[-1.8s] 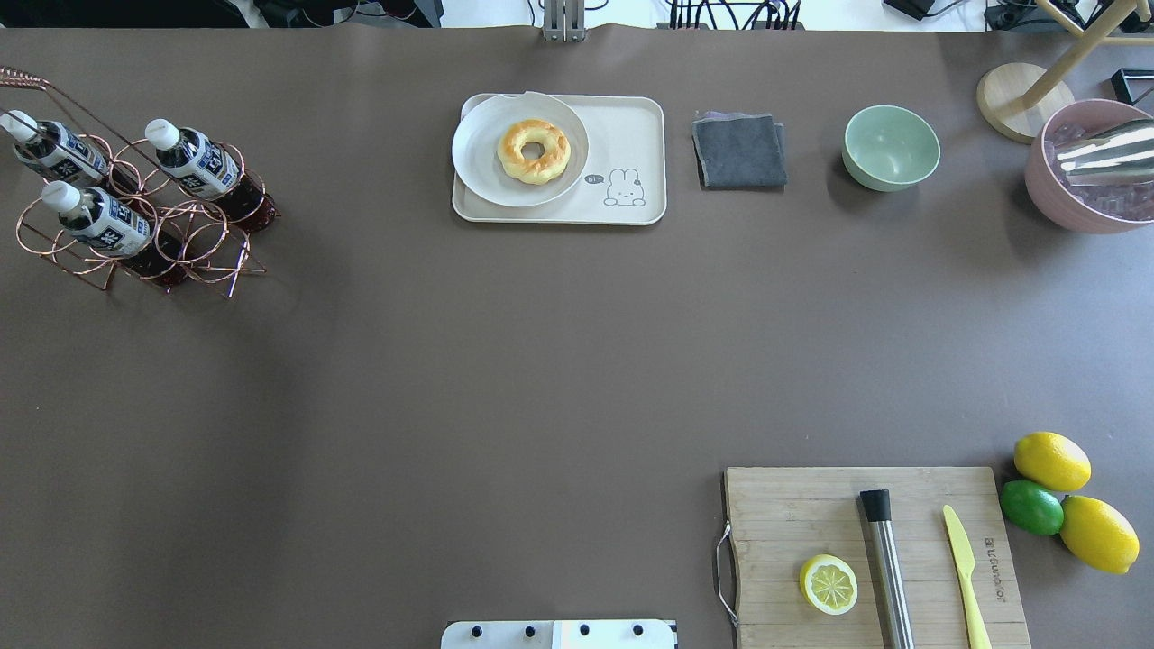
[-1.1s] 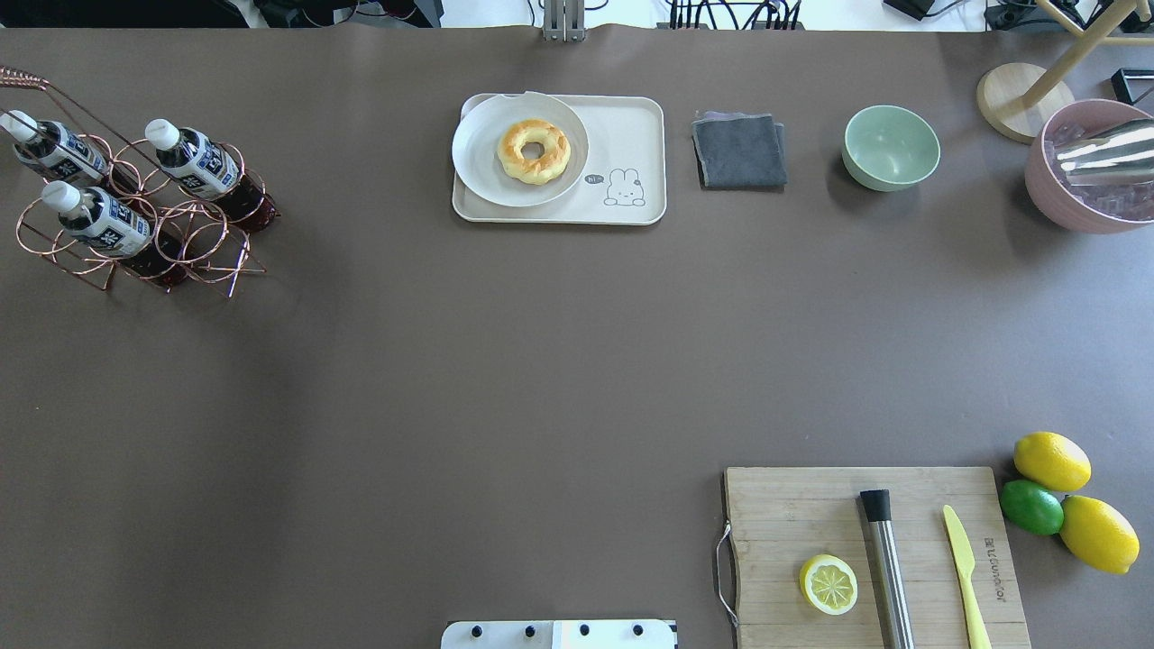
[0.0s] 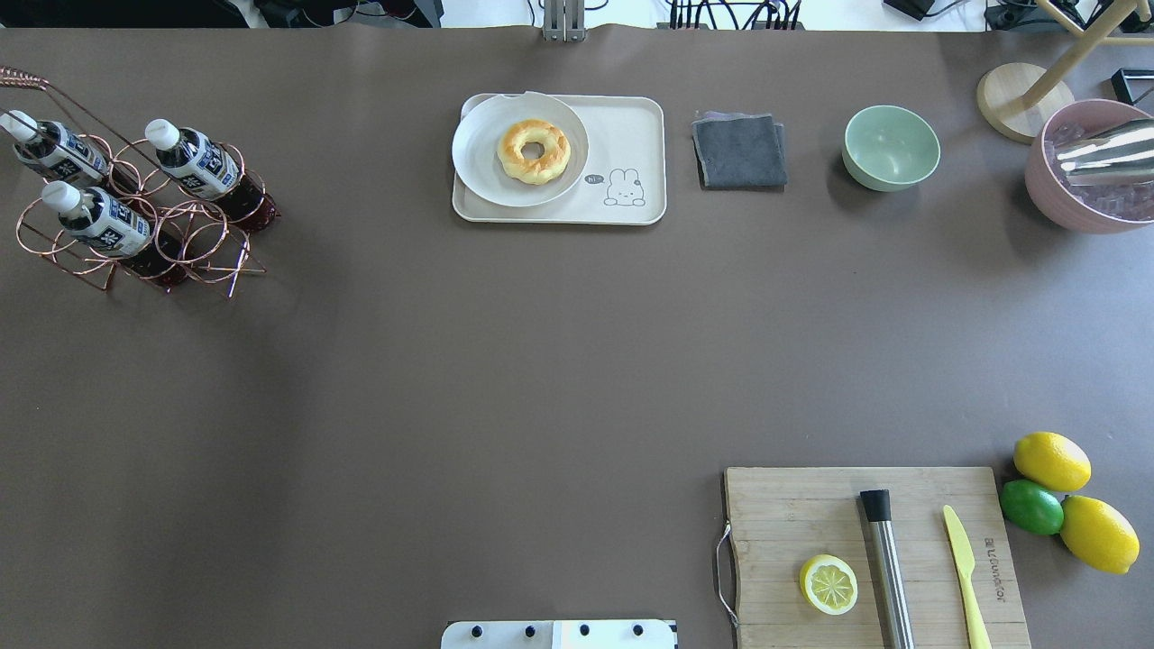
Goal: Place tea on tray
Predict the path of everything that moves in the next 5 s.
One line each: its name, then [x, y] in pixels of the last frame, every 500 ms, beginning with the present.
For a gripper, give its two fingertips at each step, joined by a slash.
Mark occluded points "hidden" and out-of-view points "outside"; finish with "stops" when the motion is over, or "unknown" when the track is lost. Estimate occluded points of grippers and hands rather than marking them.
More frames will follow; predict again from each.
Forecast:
robot's left gripper: outside outside outside outside outside outside outside/[45, 192] [22, 174]/[91, 191] [37, 183]/[93, 195] [38, 189]/[88, 200] [56, 191]/[82, 197]

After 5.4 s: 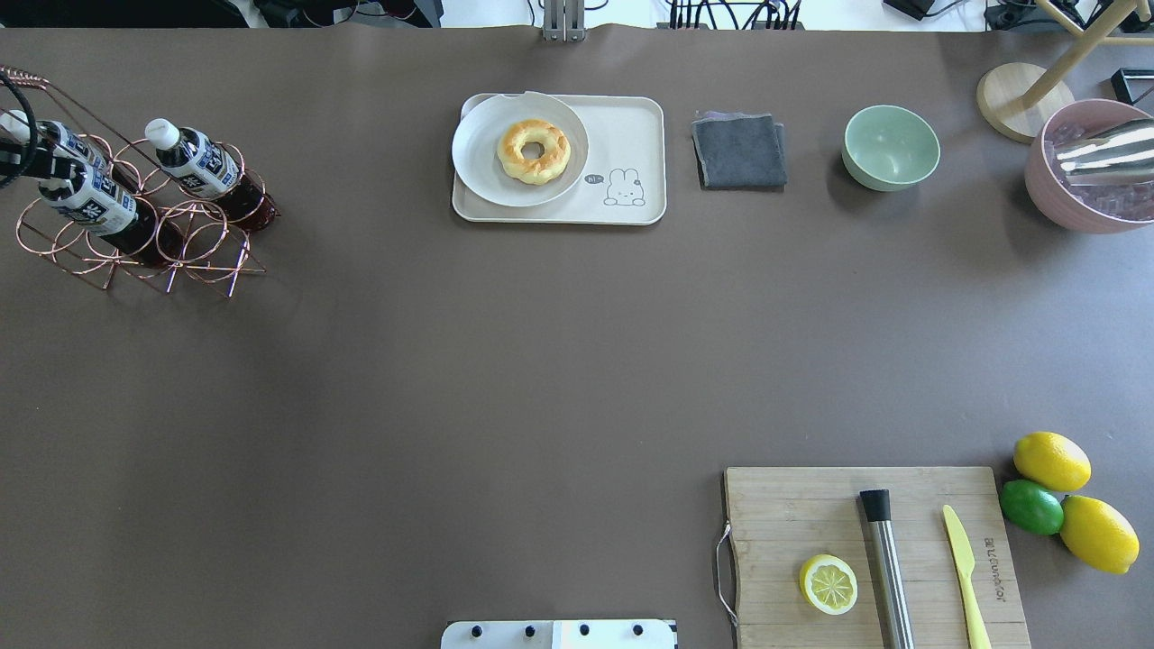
dark tea bottle with white cap: [110, 215] [63, 173] [81, 179] [108, 191] [269, 257] [407, 310] [501, 329] [534, 337] [552, 349] stops
robot's left gripper: [38, 162]/[64, 168] outside outside outside [173, 166]/[205, 161] [352, 257]/[385, 254] [462, 276]/[494, 277] [519, 294]/[549, 296] [521, 301]/[550, 304] [524, 310]/[553, 313] [515, 313]/[559, 318]

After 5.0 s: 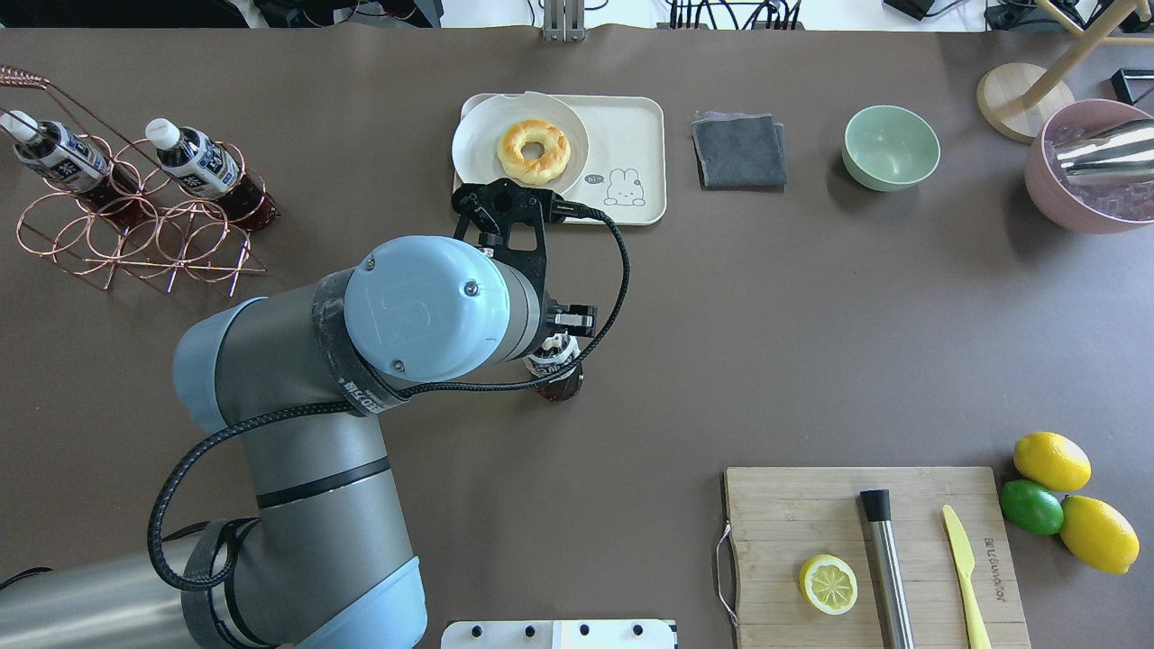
dark tea bottle with white cap: [555, 357] [555, 357] [555, 357] [555, 357] [555, 357] [555, 357] [555, 357] [555, 357] [555, 357] [552, 335] [581, 253]
robot's left gripper: [515, 313]/[560, 318] [458, 286]/[540, 293] [351, 244]/[434, 254] [251, 232]/[334, 245] [190, 243]/[269, 257] [116, 269]/[188, 280] [101, 273]/[172, 285] [101, 273]/[172, 284] [98, 274]/[169, 286] [97, 275]/[168, 286] [75, 268]/[146, 277]
robot's right gripper: outside [1112, 265]/outside [920, 254]/[988, 246] [686, 337]/[765, 340] [559, 368]/[649, 370] [524, 342]/[610, 342] [508, 315]/[585, 311] [521, 315]/[574, 313] [524, 321]/[564, 318] [527, 307]/[558, 305] [579, 160]/[609, 159]

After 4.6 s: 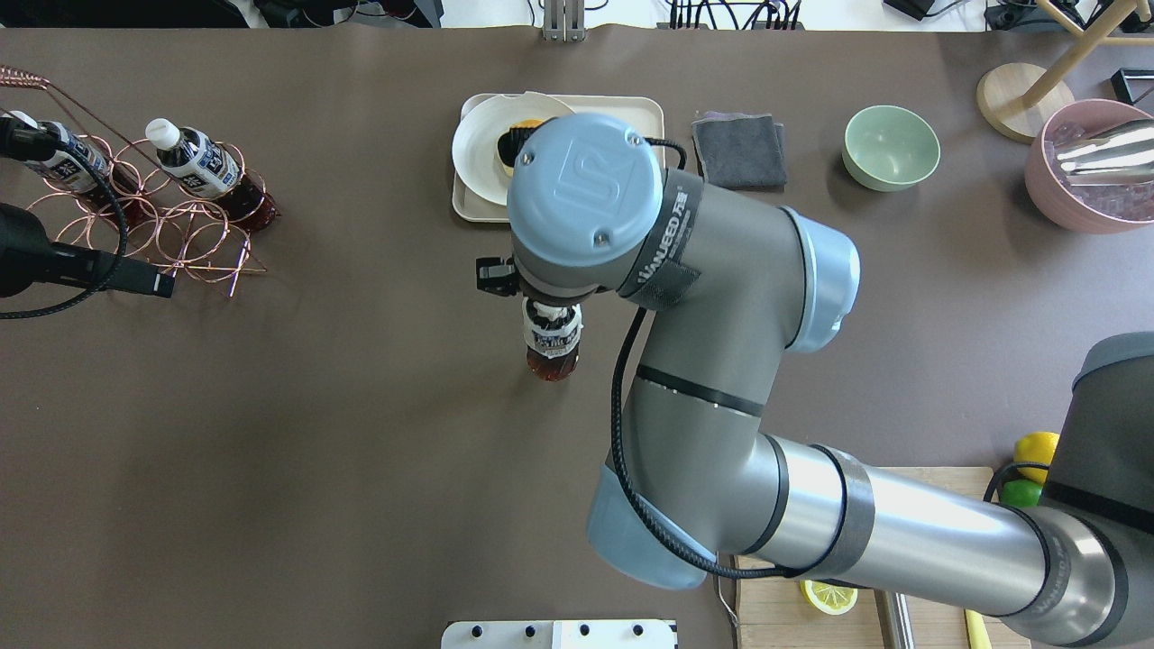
dark tea bottle with white cap: [552, 330] [588, 234] [624, 137] [636, 103] [630, 116] stops
robot's left gripper: [97, 275]/[168, 286] [64, 266]/[136, 275] [50, 262]/[121, 270] [53, 259]/[124, 267] [54, 258]/[125, 266] [53, 257]/[125, 265] [50, 256]/[121, 264] outside/[53, 261] outside outside outside
robot's right gripper: [529, 290]/[560, 289] [587, 125]/[617, 124] [624, 39]/[652, 39] [623, 47]/[649, 48] [619, 58]/[645, 58] [609, 65]/[644, 65] [595, 31]/[669, 34] [739, 72]/[816, 67] [920, 161]/[994, 143] outside outside

